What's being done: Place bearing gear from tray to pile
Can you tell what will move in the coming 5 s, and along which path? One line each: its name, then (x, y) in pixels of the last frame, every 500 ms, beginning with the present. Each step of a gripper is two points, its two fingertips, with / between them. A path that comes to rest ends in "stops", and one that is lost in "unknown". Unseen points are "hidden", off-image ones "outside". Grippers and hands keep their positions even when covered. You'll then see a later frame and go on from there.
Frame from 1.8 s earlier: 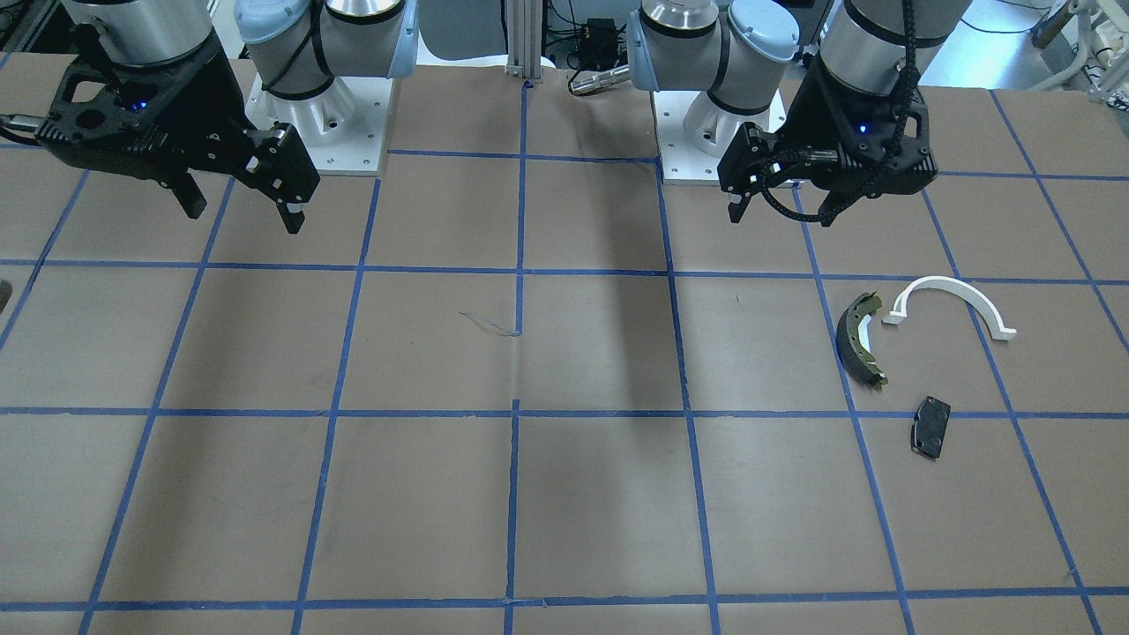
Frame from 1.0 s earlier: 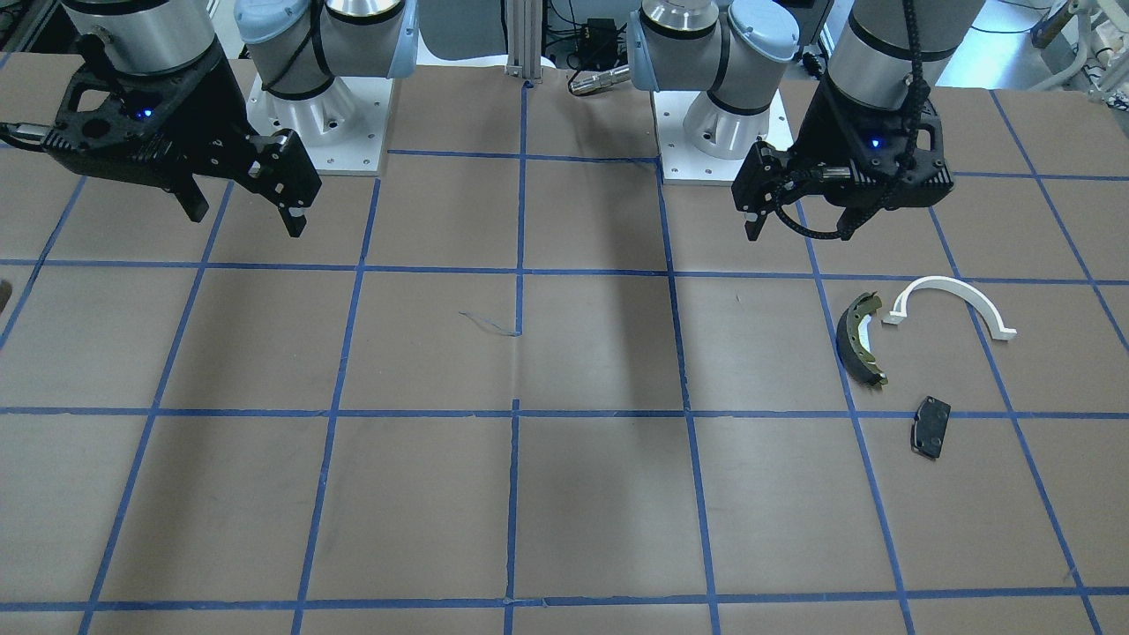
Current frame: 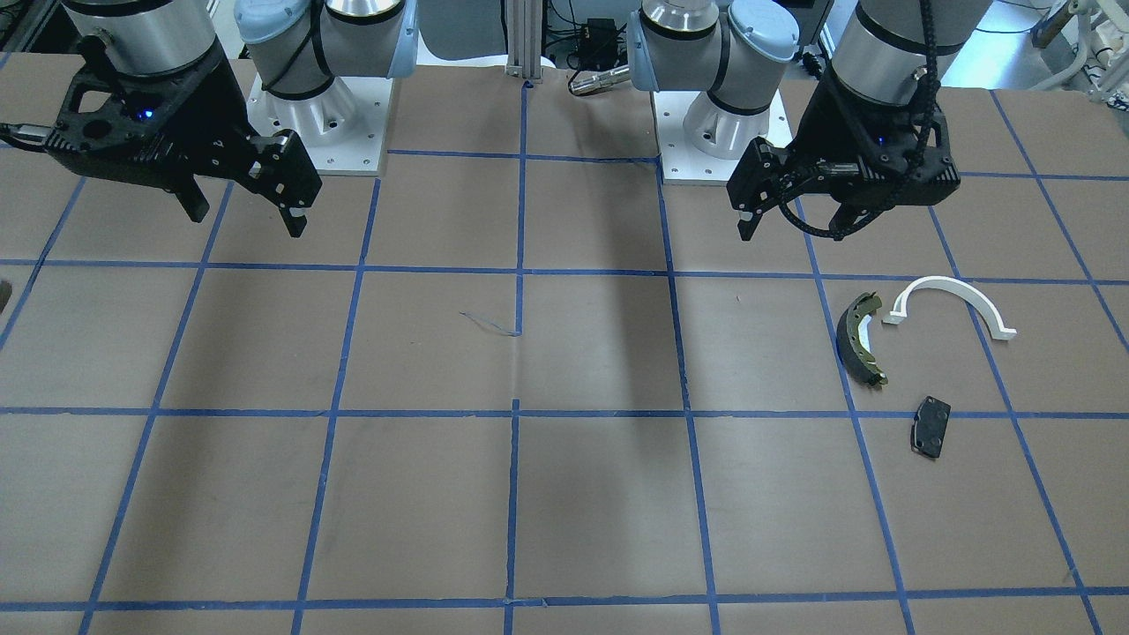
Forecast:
robot's right gripper: (296, 230)/(206, 216) (276, 230)/(185, 216) (65, 226)/outside outside outside outside outside outside outside outside outside

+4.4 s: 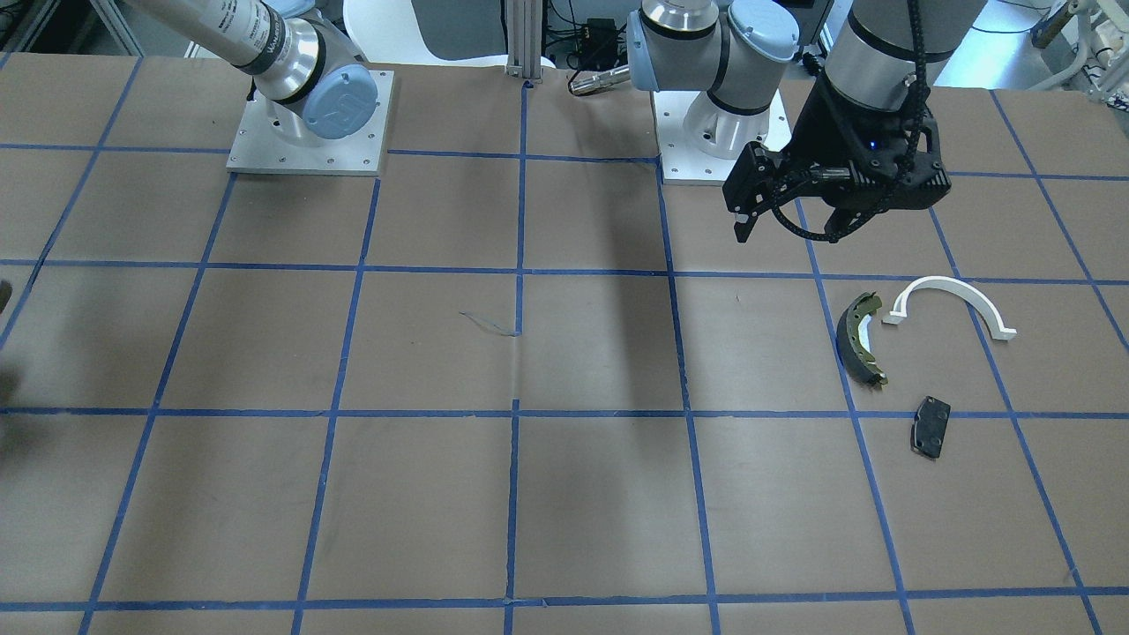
robot's left gripper: (824, 239)/(742, 239) (824, 239)/(742, 239) (824, 239)/(742, 239) (824, 239)/(742, 238) (824, 239)/(742, 238) (824, 239)/(742, 238) (823, 239)/(741, 238) (779, 244)/(697, 241) (648, 323)/(571, 319) (590, 369)/(524, 366) (572, 393)/(511, 390)
robot's right gripper: outside outside (72, 354)/(60, 358) (321, 354)/(310, 355) (482, 373)/(472, 374) (536, 375)/(516, 376) (535, 377)/(472, 382) (360, 374)/(284, 386) (90, 330)/(8, 357) outside outside

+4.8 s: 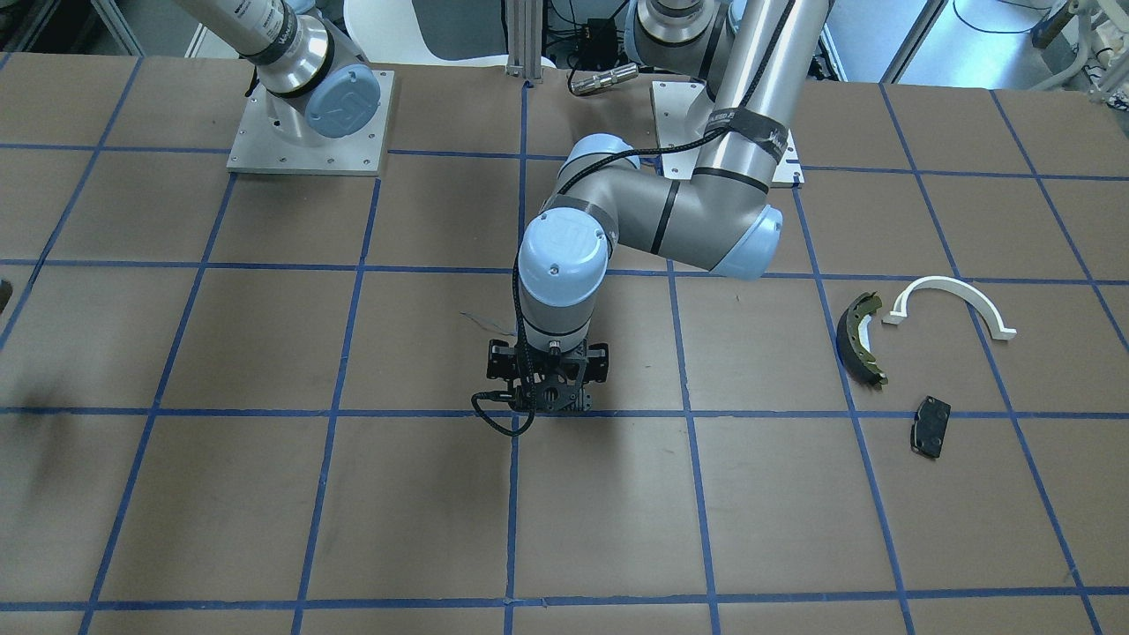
robot's left gripper: (576, 386)/(513, 384) (568, 396)/(510, 393) (557, 394)/(526, 393) (554, 401)/(539, 399) (628, 418)/(612, 417) (816, 421)/(799, 420) (957, 419)/(939, 416) (991, 422)/(975, 417) (992, 415)/(968, 409) (1016, 415)/(952, 398) (959, 424)/(894, 406)
robot's right gripper: outside outside outside outside outside outside outside outside (117, 352)/(93, 359) (362, 371)/(341, 373) (526, 389)/(508, 390)

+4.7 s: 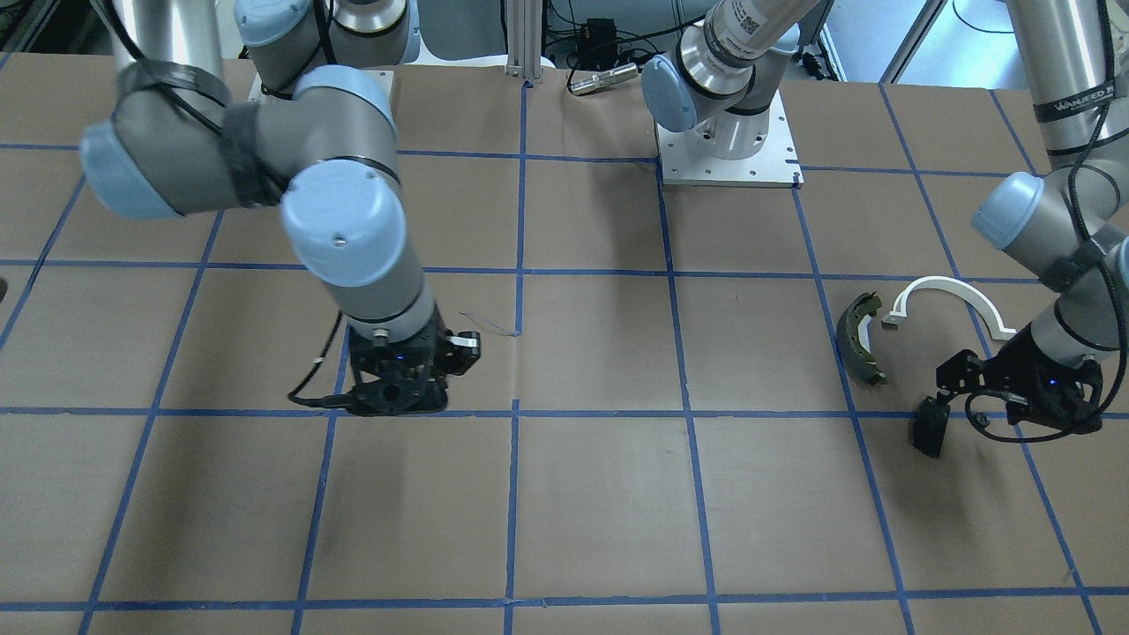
robot's left gripper: (1002, 420)/(937, 403) (937, 423)/(871, 406) (864, 421)/(798, 408) (739, 413)/(674, 408) (642, 403)/(579, 410) (609, 403)/(550, 412) (594, 415)/(556, 421) (584, 419)/(568, 422) (664, 423)/(647, 425) (825, 396)/(808, 395) (946, 364)/(930, 362)
robot's right gripper: (440, 379)/(421, 380) (547, 391)/(529, 391) (487, 389)/(425, 392) (295, 331)/(207, 335) (250, 256)/(154, 258) (296, 194)/(199, 191) (308, 170)/(210, 171) (312, 175)/(216, 177) (313, 196)/(218, 198) (311, 212)/(217, 212) (313, 216)/(220, 217)

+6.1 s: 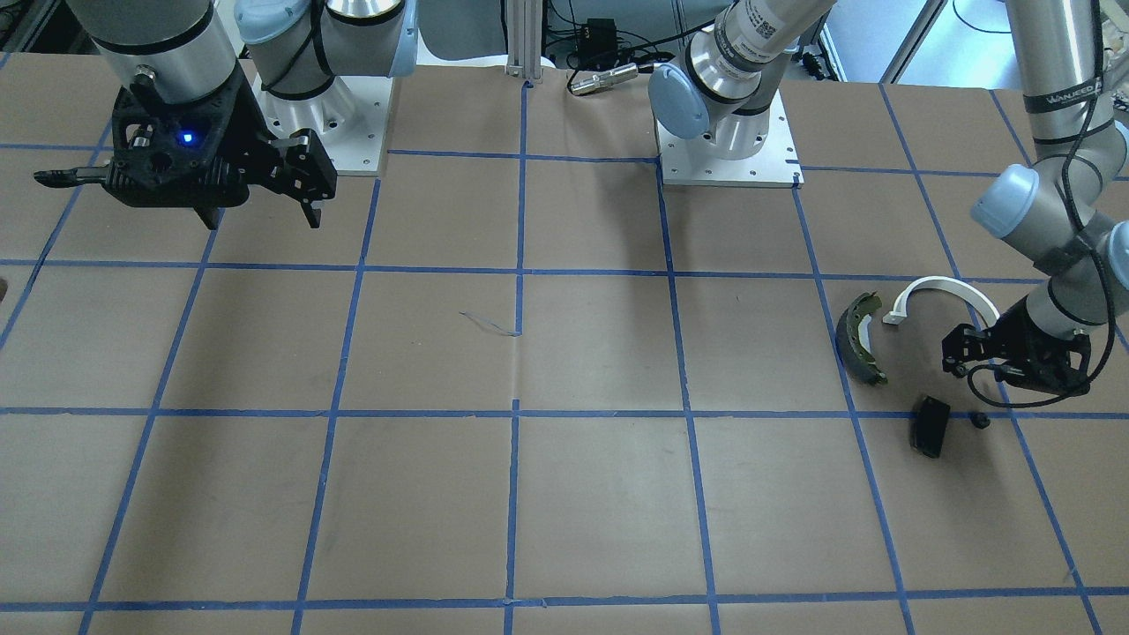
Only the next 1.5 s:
robot's left gripper: (989, 377)/(945, 369) (1003, 368)/(936, 356) (915, 322)/(837, 318) (849, 252)/(760, 250)
robot's right gripper: (312, 220)/(219, 220) (306, 228)/(211, 227) (303, 240)/(207, 239) (304, 247)/(208, 247)

